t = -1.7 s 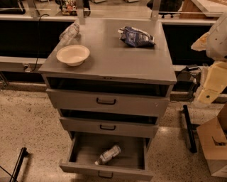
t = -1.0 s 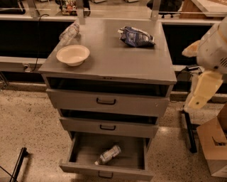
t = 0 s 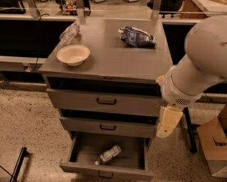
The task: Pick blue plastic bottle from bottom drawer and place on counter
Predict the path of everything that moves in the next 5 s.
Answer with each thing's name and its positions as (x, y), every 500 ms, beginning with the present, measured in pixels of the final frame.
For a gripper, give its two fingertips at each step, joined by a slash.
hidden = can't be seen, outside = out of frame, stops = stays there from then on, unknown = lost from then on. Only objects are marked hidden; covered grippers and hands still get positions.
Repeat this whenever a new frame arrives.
robot gripper with yellow fingers: (156, 81)/(160, 136) (145, 91)/(154, 144) (135, 102)/(149, 153) (122, 108)/(136, 155) (117, 114)/(131, 158) (115, 124)/(130, 165) (113, 134)/(128, 171) (111, 132)/(126, 168) (110, 134)/(124, 168) (109, 136)/(123, 168) (107, 137)/(121, 168)

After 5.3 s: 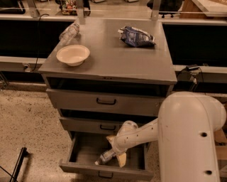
robot gripper with yellow fingers: (106, 137)/(121, 167) (108, 137)/(123, 165) (111, 137)/(124, 165) (110, 138)/(123, 164) (109, 140)/(123, 164) (108, 141)/(123, 165) (106, 143)/(121, 165) (106, 144)/(120, 164) (108, 147)/(119, 163) (111, 149)/(118, 161) (112, 150)/(118, 161)

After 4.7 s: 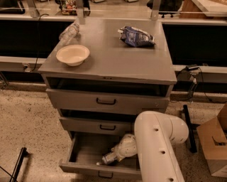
clear plastic bottle with blue and white label: (110, 157) (110, 158) (110, 158) (109, 154) (108, 150) (108, 148) (108, 147) (107, 142) (106, 131) (105, 119) (103, 104)
robot gripper with yellow fingers: (112, 150)/(118, 161) (112, 150)/(118, 162) (111, 151)/(117, 163) (111, 147)/(116, 159) (112, 143)/(115, 156) (113, 141)/(114, 155) (113, 140)/(115, 154) (113, 134)/(115, 148) (113, 123)/(115, 137) (112, 112)/(116, 125) (110, 95)/(115, 110)

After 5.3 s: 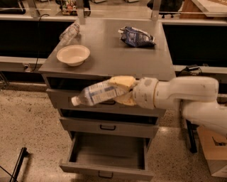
clear plastic bottle with blue and white label: (102, 92) (105, 75) (106, 61) (107, 61) (106, 59) (110, 52) (116, 49) (118, 54) (120, 57) (122, 59) (124, 61)
robot gripper with yellow fingers: (109, 82)/(114, 99) (110, 63)/(116, 83) (112, 49)/(118, 72) (113, 48)/(119, 72) (112, 47)/(118, 70) (114, 40)/(122, 62) (120, 38)/(127, 59) (123, 44)/(128, 64) (126, 47)/(129, 66) (128, 50)/(129, 68) (131, 52)/(131, 70)

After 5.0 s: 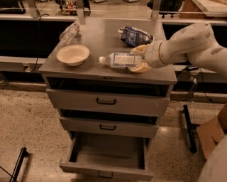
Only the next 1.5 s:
robot gripper with yellow fingers: (131, 52)/(131, 70) (130, 50)/(130, 72) (131, 43)/(130, 76) (133, 37)/(132, 80)

